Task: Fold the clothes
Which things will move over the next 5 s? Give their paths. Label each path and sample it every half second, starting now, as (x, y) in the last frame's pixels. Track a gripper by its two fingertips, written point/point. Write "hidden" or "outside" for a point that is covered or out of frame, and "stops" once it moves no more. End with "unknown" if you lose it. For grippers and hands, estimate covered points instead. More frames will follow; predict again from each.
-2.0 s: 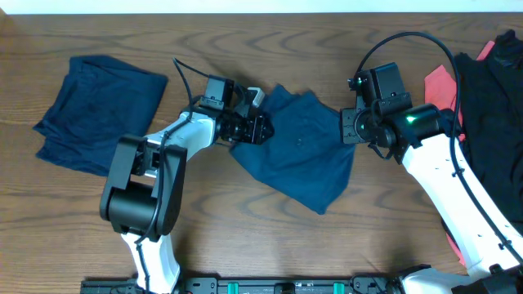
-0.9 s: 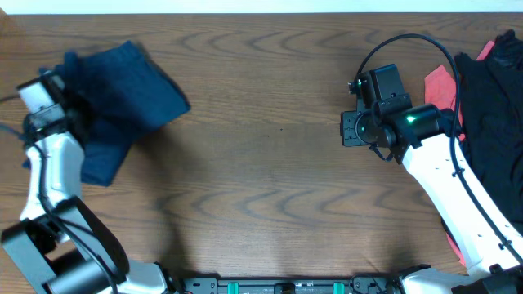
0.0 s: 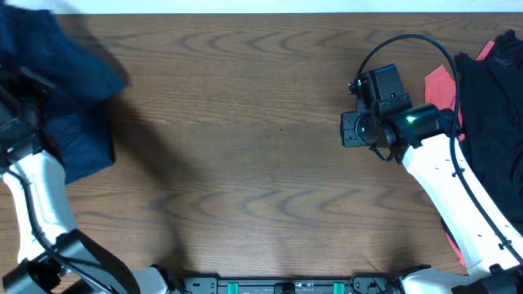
folded navy blue garment: (52, 60) (54, 103) (57, 124) (57, 124) (71, 116) (84, 109) stops
folded navy blue garment: (52, 125) (53, 128) (53, 128) (53, 128) (67, 121) (81, 113) stops
robot's left gripper: (22, 74)/(23, 73) (10, 144)/(12, 137) outside/(7, 100) (58, 137)/(63, 128) (90, 133)/(98, 123) (100, 122)/(126, 99) (148, 104)/(185, 95) (185, 171)/(224, 174) (155, 159)/(201, 162) (142, 170)/(190, 173) (142, 170)/(190, 173)
robot's right gripper: (343, 129)/(361, 128) (344, 130)/(361, 129) (345, 131)/(361, 130) (346, 135)/(362, 134) (347, 137)/(363, 136) (346, 137)/(364, 136) (332, 116)/(368, 114) (349, 120)/(392, 121) (371, 129)/(418, 132) (380, 156)/(426, 162) (380, 178)/(425, 183)

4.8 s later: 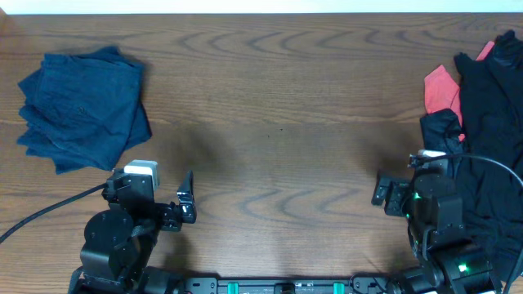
robot's left gripper: (142, 170)/(190, 173) (142, 170)/(190, 173) (141, 170)/(190, 173) (142, 170)/(190, 173) (142, 170)/(190, 173) (142, 170)/(190, 173) (141, 187)/(187, 186) (134, 168)/(177, 162) stops
robot's right gripper: (380, 172)/(425, 177) (382, 183)/(427, 188) (385, 167)/(431, 167) (375, 166)/(420, 161) stops

